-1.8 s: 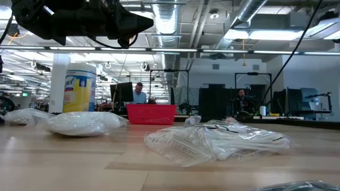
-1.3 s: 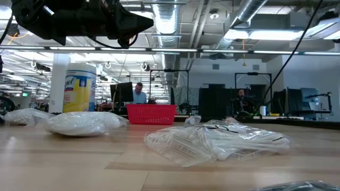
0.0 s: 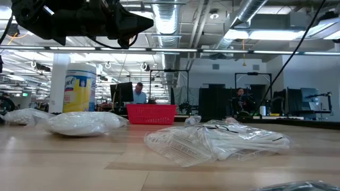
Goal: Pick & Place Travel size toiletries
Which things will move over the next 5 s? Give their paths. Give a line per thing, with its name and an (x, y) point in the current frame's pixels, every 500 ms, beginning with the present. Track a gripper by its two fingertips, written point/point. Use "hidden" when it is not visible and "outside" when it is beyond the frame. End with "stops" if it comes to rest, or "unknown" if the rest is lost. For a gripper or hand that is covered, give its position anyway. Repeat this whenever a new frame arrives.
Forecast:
robot's left gripper: (153, 23)/(153, 23) (153, 23)/(153, 23) (153, 23)/(153, 23) (153, 23)/(153, 23) (153, 23)/(153, 23) (153, 23)/(153, 23) (153, 23)/(153, 23) (153, 23)/(153, 23) (153, 22)/(153, 22) (153, 20)/(153, 20) (151, 15)/(151, 15)
robot's right gripper: outside outside outside outside outside outside outside outside outside outside (295, 22)/(279, 33)

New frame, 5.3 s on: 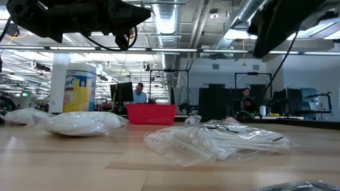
clear bag of cotton swabs: (218, 143) (218, 143) (218, 143) (203, 140) (189, 137) (195, 110) (230, 114) (247, 132) (250, 136) (250, 136) (240, 136)
robot's right gripper: (271, 41)/(259, 56) (252, 84)/(255, 103) (261, 106)/(266, 127) (239, 120)/(244, 142) (221, 128)/(221, 129) (207, 92)/(207, 92) (245, 84)/(245, 84) (272, 110)/(273, 111) (258, 50)/(258, 50) (293, 79)/(293, 79) (261, 131)/(261, 131)

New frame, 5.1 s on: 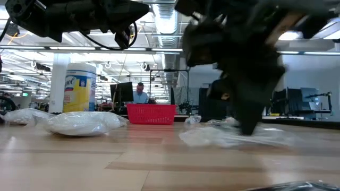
clear bag of cotton swabs: (237, 136) (218, 129) (224, 126) (226, 127) (241, 129) (240, 129) (240, 129) (240, 129) (251, 128) (253, 128) (253, 128)
robot's left gripper: (148, 9)/(148, 9) (148, 9)/(148, 9) (148, 9)/(148, 9) (148, 7)/(148, 7) (148, 7)/(148, 7) (148, 7)/(148, 7) (148, 6)/(148, 6) (148, 6)/(148, 6) (148, 6)/(148, 6) (149, 7)/(149, 7) (187, 66)/(187, 66)
robot's right gripper: (248, 132)/(248, 132) (219, 138)/(219, 138) (201, 86)/(201, 86) (219, 118)/(219, 118) (234, 120)/(234, 120) (207, 103)/(207, 103) (215, 117)/(215, 117) (203, 138)/(203, 138) (214, 123)/(214, 123) (243, 73)/(243, 73) (283, 75)/(283, 75)

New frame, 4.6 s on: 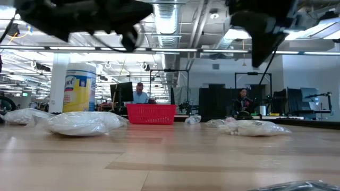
clear bag of cotton swabs: (253, 128) (253, 128) (253, 128) (253, 128) (253, 128) (255, 128) (257, 128) (260, 128) (262, 128) (262, 126) (260, 116)
robot's left gripper: (154, 10)/(154, 10) (192, 66)/(191, 65) (198, 100)/(201, 89) (214, 125)/(221, 114) (206, 128)/(213, 121) (219, 121)/(226, 109) (218, 127)/(225, 119) (231, 134)/(235, 129) (228, 128)/(228, 128) (234, 110)/(234, 110) (233, 90)/(233, 90)
robot's right gripper: (254, 66)/(254, 66) (282, 81)/(282, 81) (273, 79)/(273, 80) (283, 87)/(287, 94) (292, 101)/(299, 106) (288, 99)/(296, 106) (287, 99)/(295, 105) (287, 98)/(295, 105) (288, 98)/(296, 105) (288, 94)/(298, 106) (278, 93)/(286, 109)

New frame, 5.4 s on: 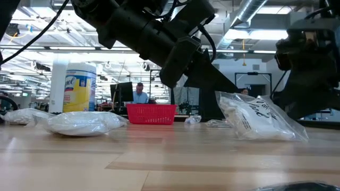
clear bag of cotton swabs: (259, 117) (257, 118) (257, 116) (258, 102) (297, 70) (336, 38) (328, 21) (323, 5) (314, 21) (300, 20) (278, 11)
robot's left gripper: (234, 89)/(234, 89) (234, 89)/(234, 89) (228, 94)/(228, 94) (219, 98)/(219, 98) (219, 97)/(219, 98) outside outside (278, 6)/outside outside (279, 9)/outside (280, 8)/outside
robot's right gripper: (284, 104)/(291, 119) (276, 124)/(279, 135) (282, 130)/(283, 131) (291, 90)/(291, 90) outside outside outside outside outside outside outside

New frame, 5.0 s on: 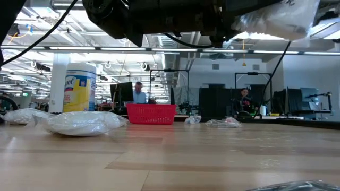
clear bag of cotton swabs: (278, 11) (279, 11) (279, 7) (276, 16) (270, 17) (262, 9) (256, 2) (260, 2) (268, 1) hidden hidden
robot's left gripper: (280, 8)/outside (283, 2)/(283, 1) (282, 10)/(283, 9) (282, 8)/(282, 7) (275, 13)/(275, 13) (269, 2)/(269, 1) outside outside (246, 8)/(260, 1) (223, 5)/outside outside

